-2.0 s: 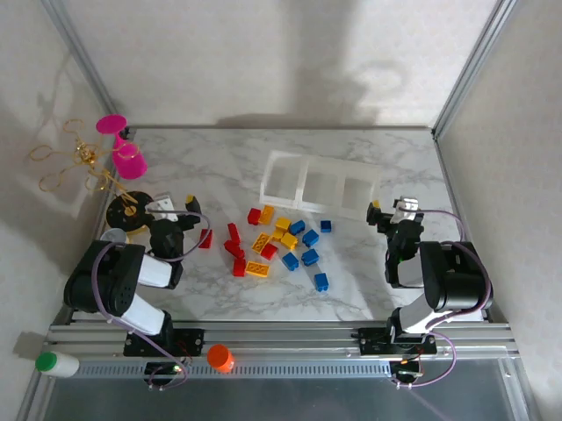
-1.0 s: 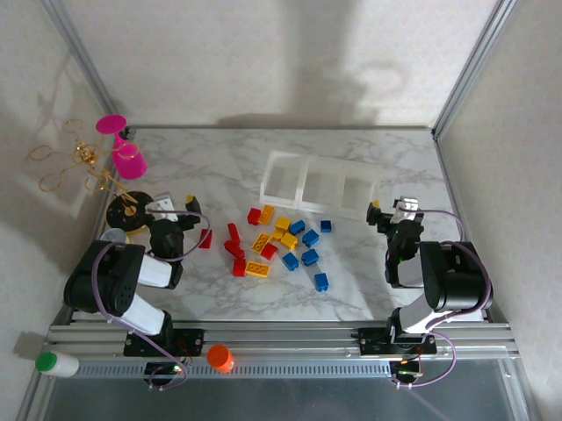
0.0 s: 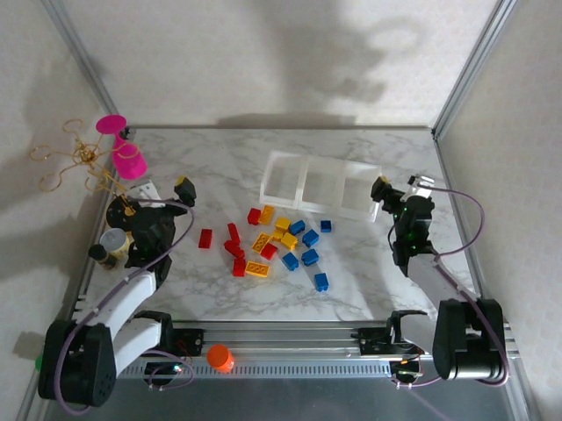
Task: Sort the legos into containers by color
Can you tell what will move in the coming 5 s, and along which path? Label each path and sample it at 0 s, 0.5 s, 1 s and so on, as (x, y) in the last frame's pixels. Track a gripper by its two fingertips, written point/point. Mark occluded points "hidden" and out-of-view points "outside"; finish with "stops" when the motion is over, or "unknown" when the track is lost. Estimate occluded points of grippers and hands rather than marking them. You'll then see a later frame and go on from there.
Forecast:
blue lego brick: (310, 258) (310, 258) (310, 258) (310, 258) (310, 258) hidden hidden hidden hidden hidden (280, 182)
robot's left gripper: (151, 187)/(181, 177) (168, 199)/(190, 185) (207, 220)/(230, 212) (233, 227)/(258, 226) (238, 229)/(264, 228) (237, 227)/(263, 227) (236, 228)/(263, 227) (229, 220)/(257, 218) (219, 209)/(247, 203) (215, 207)/(242, 200) (219, 214)/(245, 207)
robot's right gripper: (384, 179)/(412, 189) (366, 192)/(390, 206) (319, 224)/(347, 232) (304, 247)/(329, 253) (298, 252)/(319, 259) (303, 250)/(319, 256) (308, 253)/(318, 256) (303, 230)/(312, 231) (275, 178)/(284, 178) (273, 173)/(290, 172) (280, 192)/(302, 189)

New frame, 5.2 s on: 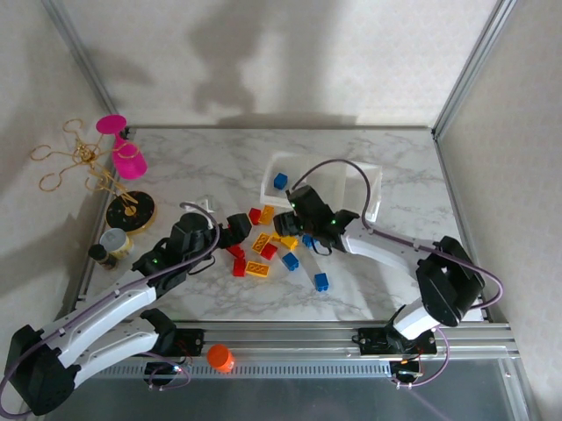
blue lego brick: (290, 261) (290, 261) hidden hidden hidden hidden hidden (288, 184) stops
robot's left gripper: (220, 224)/(246, 217) (217, 236)/(241, 227) (215, 236)/(239, 227) (213, 235)/(239, 226) (209, 215)/(235, 204) (206, 209)/(232, 197) (208, 207)/(233, 195) (214, 213)/(238, 202) (223, 232)/(246, 222) stops
robot's right gripper: (280, 221)/(302, 215) (281, 258)/(298, 250) (286, 265)/(296, 259) (280, 243)/(288, 240) (274, 192)/(283, 191) (278, 176)/(287, 176) (272, 175)/(289, 174) (287, 187)/(308, 186) (304, 238)/(325, 235) (304, 242)/(320, 239) (304, 242)/(317, 239)

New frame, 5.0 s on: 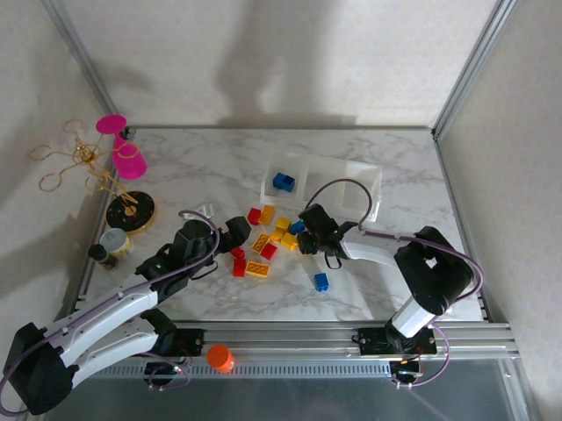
robot's left gripper: (222, 231)/(245, 221) (216, 217)/(241, 207) (210, 205)/(236, 193) (214, 202)/(240, 191) (216, 201)/(242, 190) (227, 220)/(252, 211) (233, 224)/(257, 216) (232, 224)/(256, 216) (231, 224)/(255, 215) (222, 214)/(247, 204) (211, 206)/(235, 194)
robot's right gripper: (304, 242)/(317, 239) (292, 206)/(304, 203) (277, 176)/(291, 174) (274, 167)/(291, 164) (281, 166)/(302, 163) (308, 211)/(331, 212) (316, 225)/(333, 228) (321, 225)/(332, 226) (322, 224)/(330, 224) (298, 194)/(307, 193) (277, 171)/(285, 170)

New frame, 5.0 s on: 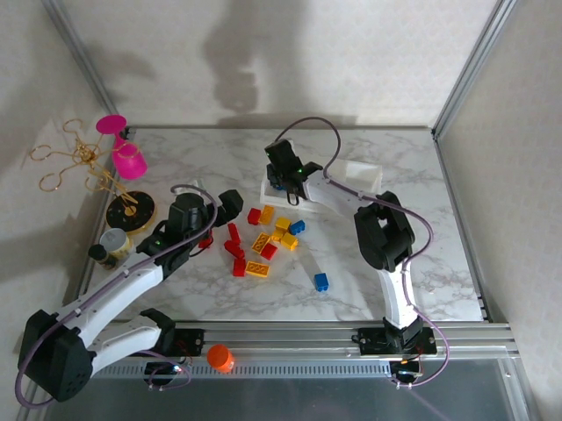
robot's left gripper: (211, 206)/(235, 194) (215, 204)/(239, 192) (215, 201)/(239, 190) (223, 219)/(246, 209) (225, 231)/(247, 220) (223, 231)/(246, 219) (222, 230)/(245, 219) (222, 231)/(245, 219) (221, 231)/(244, 219) (223, 223)/(247, 212) (214, 213)/(239, 201)
robot's right gripper: (277, 171)/(286, 170) (279, 164)/(293, 162) (280, 161)/(297, 159) (299, 211)/(319, 209) (301, 241)/(324, 239) (300, 233)/(322, 230) (287, 228)/(310, 224) (283, 225)/(304, 223) (289, 223)/(303, 222) (287, 201)/(300, 200) (278, 173)/(291, 171)

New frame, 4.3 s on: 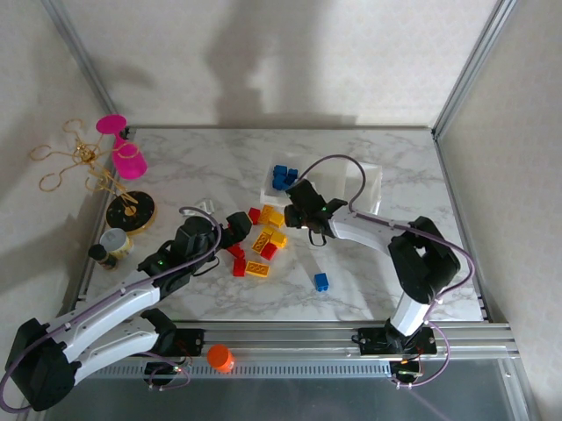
robot's left gripper: (222, 227)/(245, 216) (218, 216)/(243, 204) (214, 212)/(238, 200) (217, 209)/(241, 197) (229, 219)/(254, 210) (238, 236)/(262, 229) (236, 241)/(260, 232) (235, 241)/(259, 232) (234, 239)/(258, 230) (222, 219)/(248, 209) (210, 211)/(236, 199)
robot's right gripper: (291, 215)/(305, 214) (277, 178)/(291, 177) (274, 167)/(291, 165) (278, 166)/(300, 163) (300, 199)/(326, 199) (312, 253)/(341, 255) (309, 280)/(334, 280) (313, 282)/(328, 282) (309, 265)/(319, 265) (297, 206)/(307, 206) (281, 169)/(291, 168)

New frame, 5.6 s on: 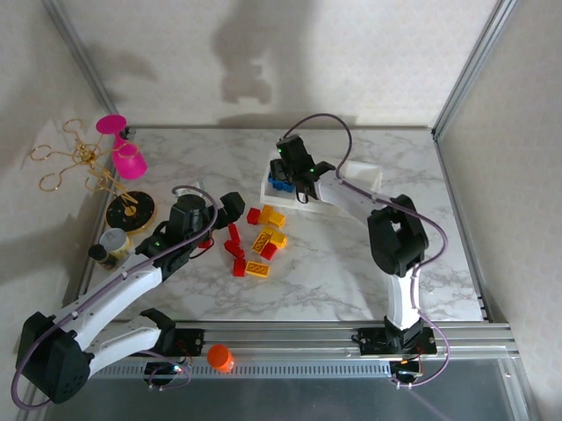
yellow lego brick: (278, 239) (278, 239) hidden hidden hidden hidden hidden hidden hidden hidden (322, 182)
robot's left gripper: (212, 209)/(237, 197) (211, 217)/(235, 205) (210, 233)/(232, 220) (209, 233)/(231, 220) (209, 234)/(231, 220) (209, 234)/(231, 220) (209, 234)/(231, 220) (213, 227)/(236, 214) (220, 218)/(243, 206) stops
robot's right gripper: (278, 167)/(297, 165) (273, 204)/(296, 199) (272, 244)/(296, 237) (268, 242)/(293, 237) (273, 237)/(295, 234) (280, 237)/(300, 235) (282, 236)/(294, 234) (288, 219)/(300, 218) (316, 181)/(329, 183) (316, 173)/(329, 174) (312, 169)/(330, 170)

